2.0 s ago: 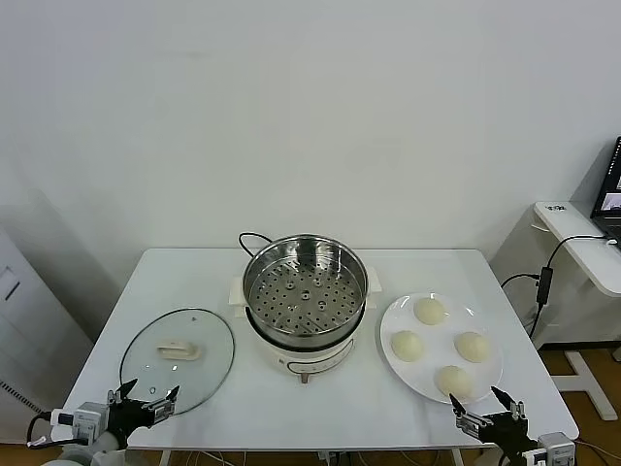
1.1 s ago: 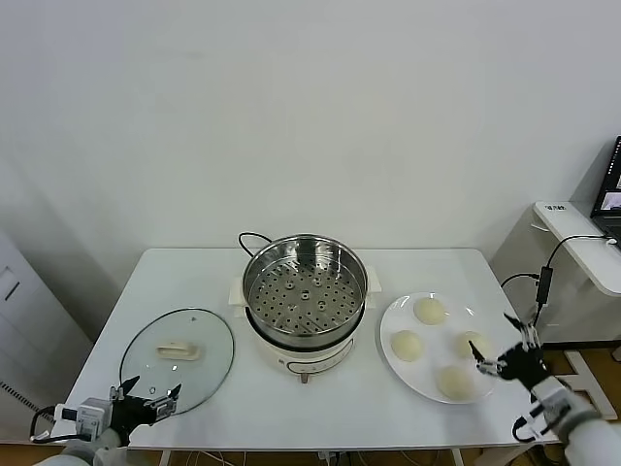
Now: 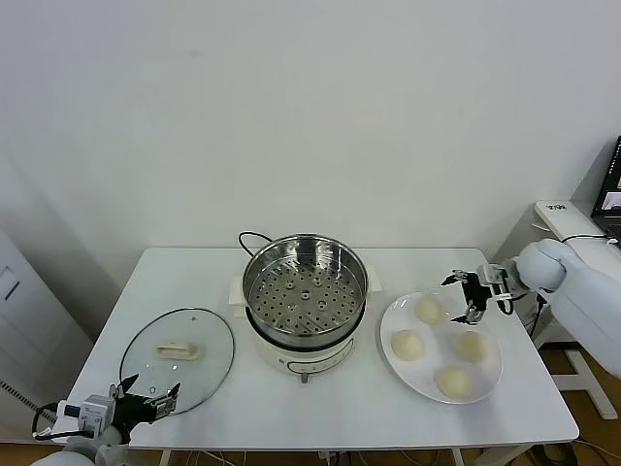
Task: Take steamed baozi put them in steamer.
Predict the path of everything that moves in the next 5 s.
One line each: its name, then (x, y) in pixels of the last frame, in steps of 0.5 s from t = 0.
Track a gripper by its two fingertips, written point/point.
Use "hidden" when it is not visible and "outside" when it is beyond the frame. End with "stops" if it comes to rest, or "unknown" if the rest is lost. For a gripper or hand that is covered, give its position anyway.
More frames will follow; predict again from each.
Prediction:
white steamed bun: (430, 311) (430, 311) (430, 310) (424, 294) (392, 242) (354, 249) (316, 255) (309, 270) stops
robot's right gripper: (442, 289)/(449, 321) (429, 293)/(439, 323) (429, 304)/(436, 324) (422, 282)/(429, 299) (367, 218)/(379, 235) (318, 233)/(337, 243) (308, 259)/(327, 265) (301, 269)/(320, 275) (296, 260)/(328, 270) (333, 243)/(368, 260) (396, 262)/(420, 293)

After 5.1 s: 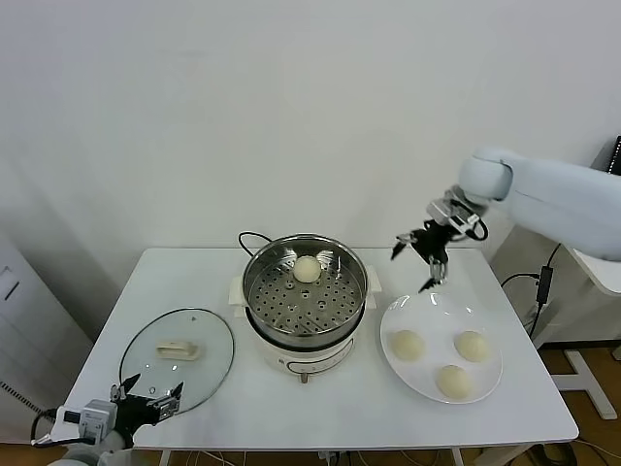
white steamed bun: (408, 345) (407, 345) (407, 345) (407, 345) (411, 326) (396, 282) (337, 258) (287, 274) (280, 287) (278, 293) (278, 293)
robot's right gripper: (403, 272)/(424, 304) (405, 305)/(418, 338) (404, 327)/(416, 359) (409, 336)/(416, 358) (419, 318)/(424, 331) (394, 269)/(397, 282) (332, 254)/(332, 267) (294, 275)/(293, 288) (288, 284)/(285, 305) (316, 257)/(314, 289) (411, 273)/(419, 308)

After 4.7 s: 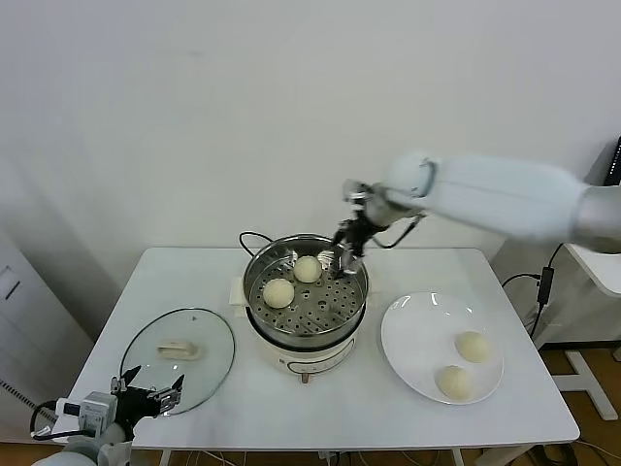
white steamed bun: (454, 382) (454, 382) (454, 382) (454, 382) (453, 382) (445, 343) (396, 280) (348, 272) (319, 300) (304, 318) (307, 321)
robot's right gripper: (352, 250)/(353, 282) (433, 296)/(446, 332) (447, 336)/(466, 371) (451, 359)/(471, 394) (453, 373)/(464, 395) (449, 339)/(460, 360) (389, 254)/(402, 274) (310, 266)/(332, 278) (292, 305)/(316, 308) (292, 320)/(325, 320) (313, 278)/(350, 288)

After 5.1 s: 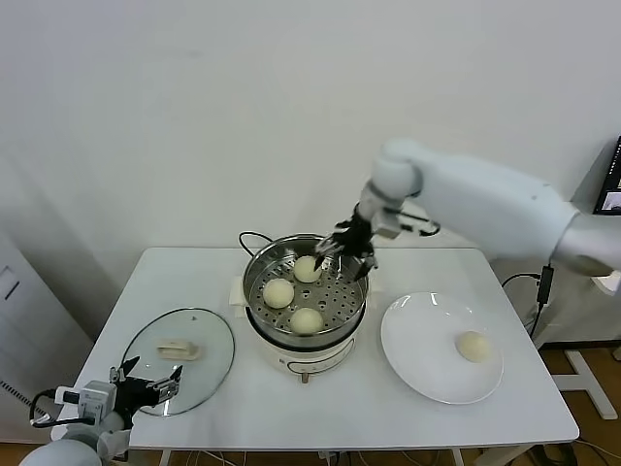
white steamed bun: (473, 347) (473, 347) (473, 347) (473, 347) (473, 346) (466, 340) (426, 312) (386, 284) (351, 266) (338, 283) (337, 289)
robot's right gripper: (325, 268)/(361, 281) (418, 257)/(443, 288) (467, 298)/(486, 331) (474, 321)/(488, 354) (466, 333)/(478, 363) (471, 342)/(478, 360) (452, 294)/(458, 312) (389, 253)/(391, 271) (350, 262)/(352, 279) (338, 281)/(339, 299) (335, 279)/(334, 307)

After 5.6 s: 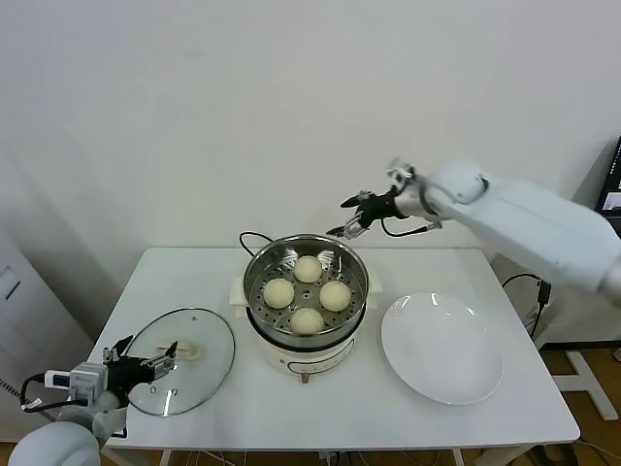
glass lid with cream handle: (178, 361) (178, 361) (178, 361) (178, 361) (178, 361) (178, 361) (176, 360) (167, 346) (156, 307) (180, 279) (230, 272)
robot's left gripper: (132, 340)/(174, 345) (123, 329)/(165, 339) (120, 323)/(155, 345) (132, 328)/(151, 352) (156, 334)/(166, 356) (166, 330)/(173, 351) (171, 322)/(177, 339) (167, 322)/(168, 326) (148, 279)/(149, 281) (173, 248)/(173, 250) (228, 243)/(229, 245)
robot's right gripper: (347, 208)/(332, 233) (412, 193)/(383, 207) (477, 260)/(442, 265) (494, 293)/(458, 295) (492, 304)/(456, 306) (489, 311)/(453, 313) (490, 312)/(454, 314) (490, 311)/(454, 312) (491, 302)/(455, 305) (495, 297)/(459, 300) (501, 298)/(465, 301)

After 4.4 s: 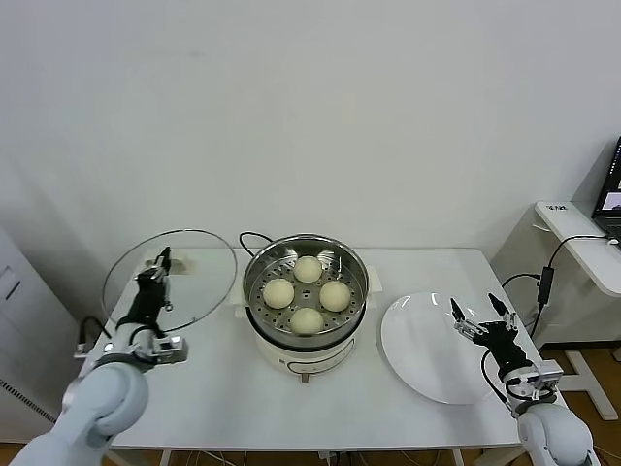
glass lid with cream handle: (170, 282) (221, 272) (264, 271) (292, 275) (305, 279) stops
robot's left gripper: (163, 251)/(164, 253) (217, 241)/(218, 243) (259, 238)/(260, 240) (290, 242)/(291, 244) (304, 246)/(304, 248) (305, 252)/(306, 254) (302, 255)/(302, 259) (296, 247)/(307, 271) (199, 232)/(238, 252) (164, 295)/(200, 302) (152, 312)/(187, 313)
robot's right gripper: (494, 297)/(458, 300) (500, 298)/(463, 300) (498, 302)/(462, 305) (499, 304)/(462, 308) (497, 305)/(461, 308) (497, 306)/(461, 309) (498, 306)/(462, 309) (493, 303)/(458, 306) (491, 299)/(456, 301) (493, 306)/(456, 307) (489, 311)/(452, 312)

